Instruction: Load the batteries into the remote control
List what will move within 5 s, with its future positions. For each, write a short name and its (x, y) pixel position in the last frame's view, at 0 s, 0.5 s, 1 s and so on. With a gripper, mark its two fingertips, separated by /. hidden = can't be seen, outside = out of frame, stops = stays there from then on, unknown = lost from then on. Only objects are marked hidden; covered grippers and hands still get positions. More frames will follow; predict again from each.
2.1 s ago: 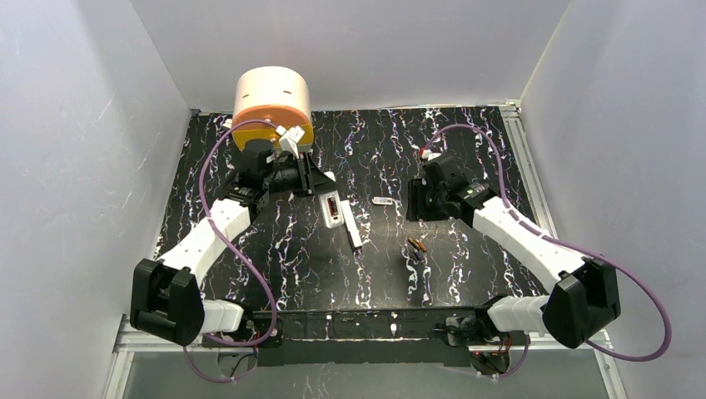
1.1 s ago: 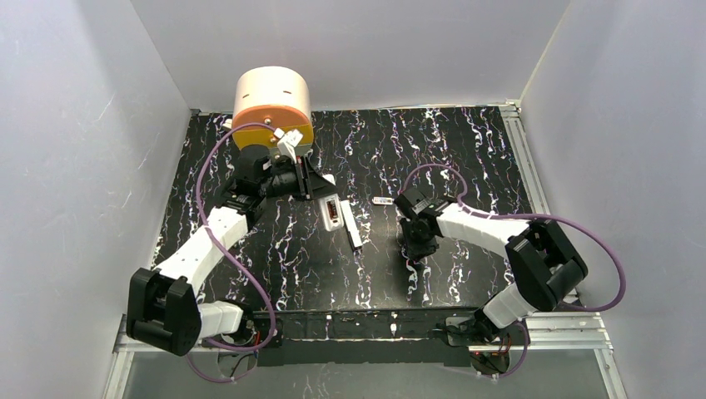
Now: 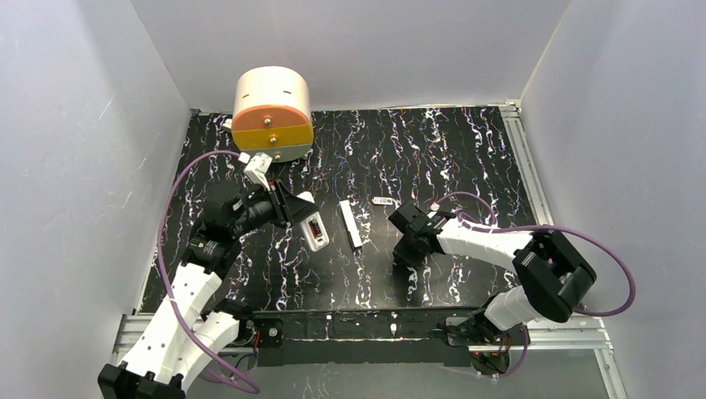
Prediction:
white remote control: (312, 222) (309, 226) (301, 211) (295, 197) (293, 196) (293, 195) (295, 196) (311, 203) (344, 207) (351, 207) (353, 209)
robot's left gripper: (315, 205)/(318, 205) (312, 210)/(315, 210) (301, 194)/(305, 193) (297, 181)/(301, 180) (295, 180)/(299, 179) (294, 180)/(298, 179) (295, 179)/(299, 178) (313, 189)/(316, 187) (346, 194)/(348, 192) (354, 196)/(356, 195) (355, 198)/(357, 197)
robot's right gripper: (397, 258)/(401, 262) (382, 237)/(401, 247) (386, 248)/(398, 231) (393, 266)/(399, 247) (395, 265)/(399, 252) (395, 265)/(397, 258) (397, 266)/(398, 263) (374, 238)/(376, 235) (362, 226)/(364, 225) (355, 227)/(357, 225) (353, 223)/(356, 221)

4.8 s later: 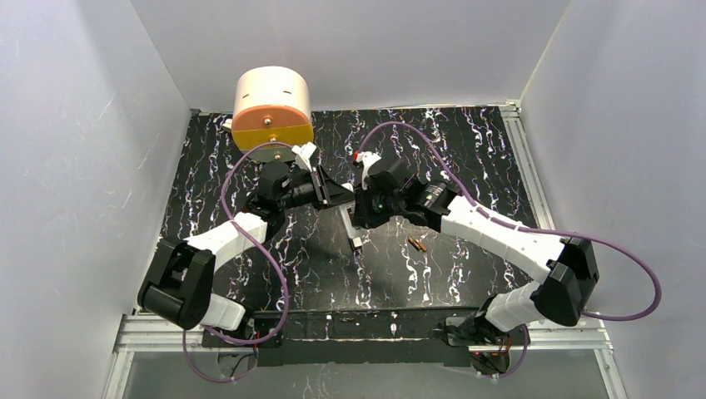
white remote control: (353, 208) (353, 211) (354, 212) (356, 202) (354, 180) (348, 163) (346, 159) (346, 160) (346, 160) (346, 161) (346, 167)
black battery: hidden hidden hidden hidden (359, 185) (352, 166) (350, 162) (350, 162) (350, 162) (349, 163) (349, 171)
robot's left gripper: (355, 198)/(357, 197) (356, 200)/(358, 198) (357, 200)/(358, 198) (357, 197)/(358, 195) (354, 165)/(354, 161) (347, 145)/(345, 141) (346, 144)/(345, 140) (347, 145)/(345, 142) (347, 147)/(346, 143) (346, 146)/(345, 143) (346, 152)/(345, 149)
robot's right gripper: (353, 221)/(356, 220) (352, 224)/(357, 222) (350, 222)/(360, 219) (349, 207)/(373, 202) (367, 175)/(388, 182) (365, 163)/(375, 176) (357, 163)/(364, 177) (354, 161)/(361, 175) (354, 162)/(360, 171) (349, 162)/(353, 166) (348, 166)/(360, 177)

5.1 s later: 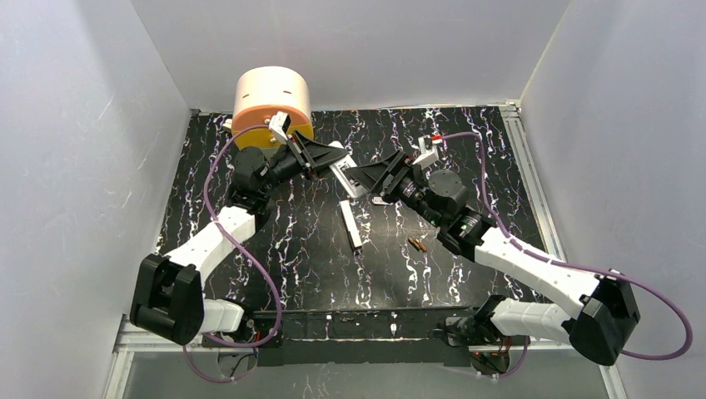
white remote control: (346, 170) (346, 174) (345, 175) (342, 185) (339, 188) (338, 194) (338, 210) (315, 203) (308, 213) (305, 220) (306, 224)
black battery: (350, 174) (349, 179) (348, 181) (343, 190) (340, 194) (340, 199) (340, 215) (320, 207) (314, 216) (311, 224) (312, 229)
robot's left gripper: (346, 155)/(346, 152) (348, 159)/(348, 157) (348, 161)/(348, 159) (347, 169)/(347, 169) (345, 173)/(345, 174) (339, 173)/(339, 174) (337, 191)/(337, 192) (314, 185)/(317, 183) (300, 196)/(303, 194) (303, 205)/(306, 203) (304, 207)/(308, 205)
robot's right gripper: (350, 168)/(362, 176) (350, 186)/(357, 186) (350, 186)/(356, 187) (340, 201)/(347, 196) (336, 207)/(337, 205) (336, 214)/(337, 211) (338, 226)/(341, 217) (358, 189)/(374, 187) (377, 184)/(385, 187) (373, 187)/(376, 188) (377, 203)/(381, 204)

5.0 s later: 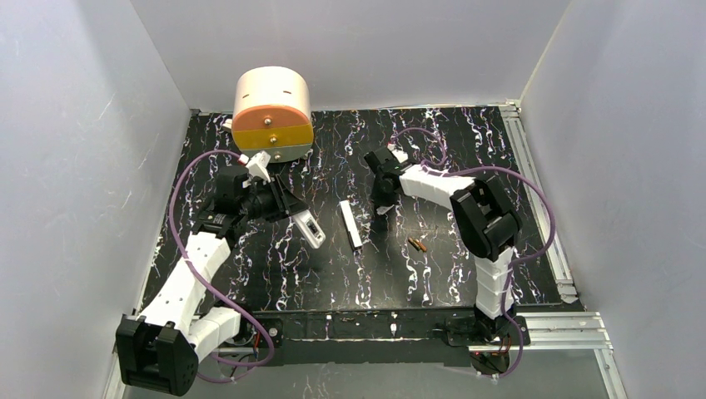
white remote control: (306, 224) (305, 225) (304, 226) (305, 227) (307, 228) (316, 227) (340, 223) (352, 221) stops
black battery: (312, 229) (311, 230) (311, 230) (312, 231) (313, 232) (322, 232) (344, 226) (356, 222) (359, 224) hidden hidden
small white battery cover: (385, 209) (394, 212) (400, 214) (400, 216) (400, 216) (398, 215) (388, 210) (371, 214) (362, 220) (361, 223) hidden
robot's left gripper: (304, 207)/(308, 205) (304, 208)/(307, 207) (304, 209)/(307, 208) (304, 210)/(308, 208) (306, 210)/(309, 209) (312, 212)/(316, 210) (340, 209)/(342, 207) (355, 201)/(357, 199) (357, 206)/(358, 204) stops
robot's right gripper: (377, 202)/(380, 203) (381, 213)/(394, 213) (389, 212)/(408, 209) (394, 220)/(408, 217) (394, 220)/(406, 217) (395, 217)/(403, 215) (391, 216)/(399, 214) (371, 233)/(378, 229) (365, 234)/(372, 229) stops

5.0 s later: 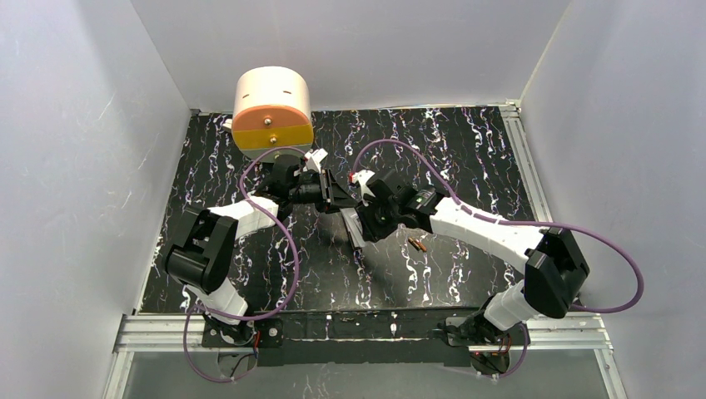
white remote control: (354, 223) (354, 223) (354, 223) (355, 224) (358, 221) (358, 204) (353, 169) (350, 155) stops
small white battery cover: hidden hidden hidden hidden (363, 225) (364, 209) (360, 173) (358, 158) stops
robot's left gripper: (357, 207)/(359, 205) (358, 207)/(359, 205) (358, 208)/(360, 206) (358, 209)/(360, 207) (360, 207)/(361, 205) (359, 194)/(360, 190) (352, 157)/(351, 153) (342, 140)/(341, 136) stops
robot's right gripper: (364, 237)/(371, 232) (363, 238)/(371, 233) (362, 239)/(372, 232) (360, 240)/(374, 230) (352, 227)/(374, 214) (359, 198)/(382, 199) (383, 171)/(398, 183) (371, 158)/(378, 170) (373, 152)/(374, 163) (366, 157)/(368, 166) (363, 157)/(365, 163)

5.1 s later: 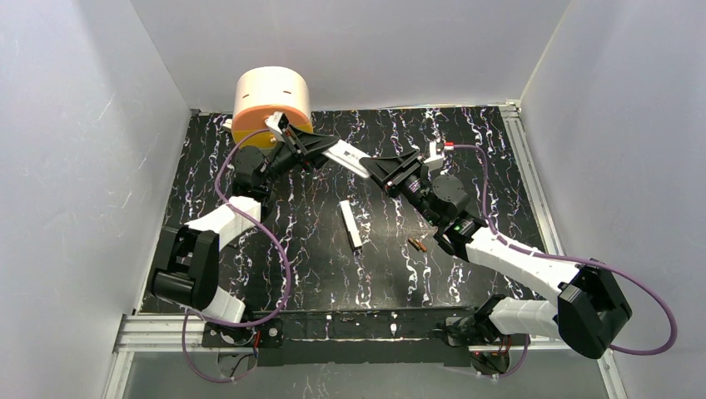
white remote control: (346, 157) (344, 159) (344, 162) (344, 167) (346, 186) (346, 191) (348, 187) (371, 183) (432, 181) (443, 188) (440, 192)
small white battery cover: (354, 160) (352, 162) (352, 166) (351, 170) (351, 193) (351, 199) (351, 195) (352, 192) hidden hidden hidden
robot's left gripper: (340, 144)/(338, 140) (338, 143)/(337, 141) (339, 148)/(338, 146) (339, 150)/(339, 149) (342, 169)/(341, 168) (343, 173)/(342, 173) (342, 171)/(342, 171) (314, 172)/(330, 164) (289, 192)/(314, 185) (290, 195)/(315, 190) (292, 198)/(316, 193)
robot's right gripper: (363, 158)/(364, 163) (356, 158)/(360, 168) (353, 165)/(356, 170) (353, 166)/(360, 172) (355, 187)/(359, 180) (343, 197)/(346, 191) (341, 196)/(342, 195) (363, 183)/(366, 183) (435, 180)/(443, 179) (448, 187)/(455, 185) (438, 194)/(452, 190)

